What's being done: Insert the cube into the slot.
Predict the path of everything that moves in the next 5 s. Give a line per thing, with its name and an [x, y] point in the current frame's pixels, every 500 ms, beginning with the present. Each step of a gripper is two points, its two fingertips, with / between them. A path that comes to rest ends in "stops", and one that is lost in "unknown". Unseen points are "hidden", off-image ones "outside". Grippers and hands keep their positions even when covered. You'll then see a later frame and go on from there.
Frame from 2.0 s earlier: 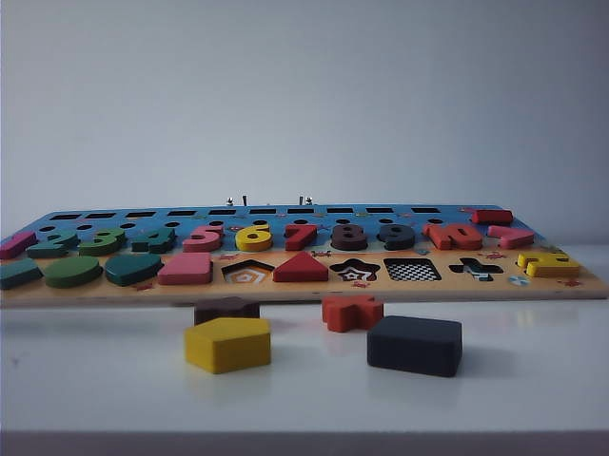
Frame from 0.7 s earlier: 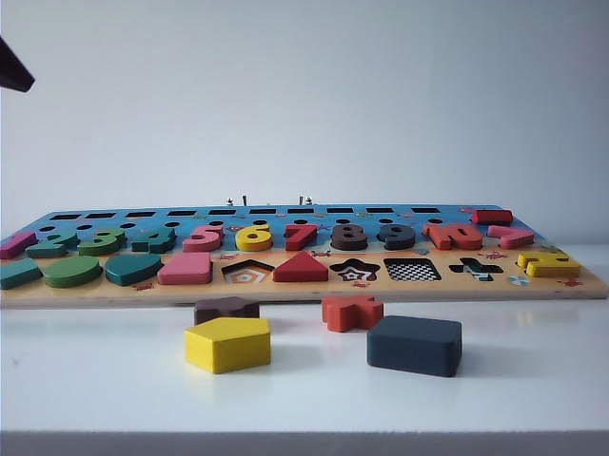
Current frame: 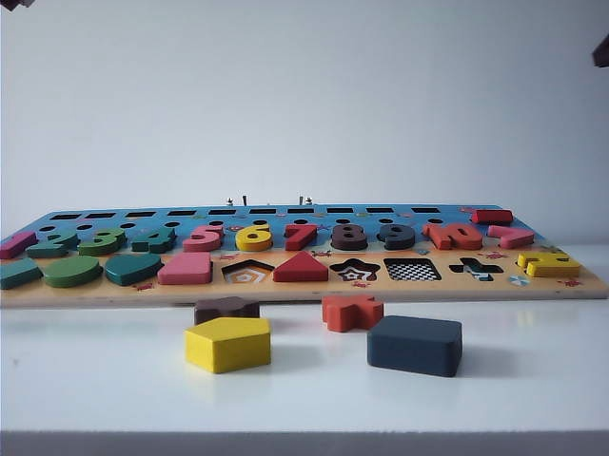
robot's left gripper: outside outside [172, 16]/[172, 16] [153, 37]/[153, 37] [143, 67]/[143, 67] [148, 66]/[148, 66] stops
robot's right gripper: [594, 61]/[595, 61] [498, 97]/[498, 97] [482, 118]/[486, 133] [474, 232]/[464, 235] [322, 242]/[387, 250] [381, 347]/[417, 309] [389, 368]/[422, 324] [381, 369]/[413, 328] [380, 369]/[413, 327] [399, 398]/[427, 348] [404, 385]/[422, 354]

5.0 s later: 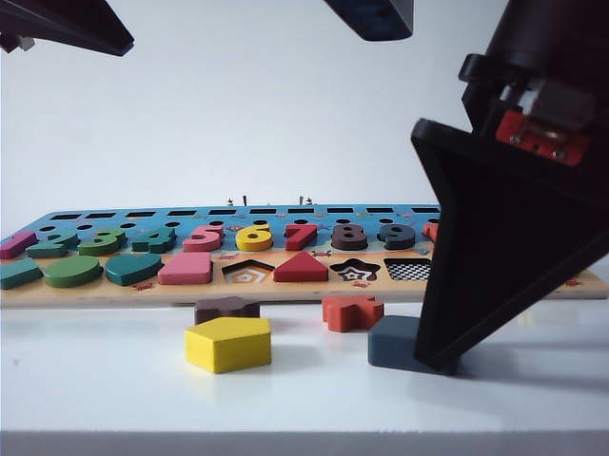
dark blue square block: [415, 345] [413, 335] [409, 189] [444, 193] [417, 217] [413, 235] [410, 252] stops
robot's left gripper: [152, 65]/[152, 65] [161, 59]/[161, 59] [157, 61]/[157, 61] [167, 55]/[167, 55] [185, 39]/[185, 39] stops
robot's right gripper: [404, 386]/[422, 354] [405, 378]/[419, 351] [412, 210]/[415, 199] [442, 210]/[430, 191] [424, 245]/[413, 224] [422, 260]/[412, 238] [418, 277]/[408, 254] stops

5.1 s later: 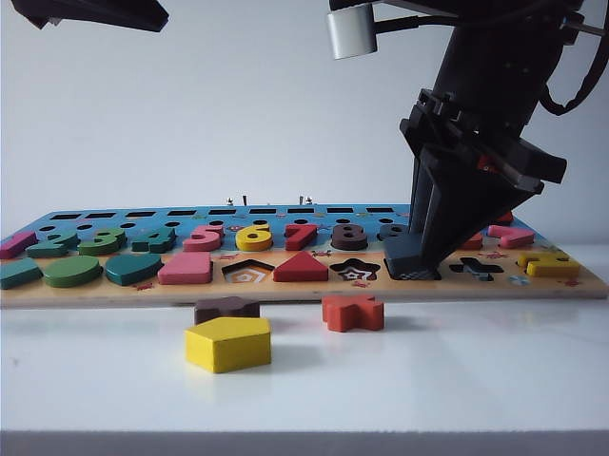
robot's left gripper: [187, 38]/[187, 38] [187, 38]/[187, 38] [186, 38]/[186, 38] [185, 42]/[185, 42] [185, 42]/[185, 42] [185, 42]/[185, 42] [185, 17]/[185, 17] [151, 45]/[151, 45] [92, 78]/[92, 78] [40, 96]/[40, 96] outside
robot's right gripper: [417, 277]/[409, 255] [417, 277]/[409, 255] [417, 278]/[410, 255] [418, 284]/[410, 250] [416, 270]/[412, 238] [401, 107]/[428, 99] [478, 58]/[497, 59] [548, 90]/[571, 92] outside outside outside

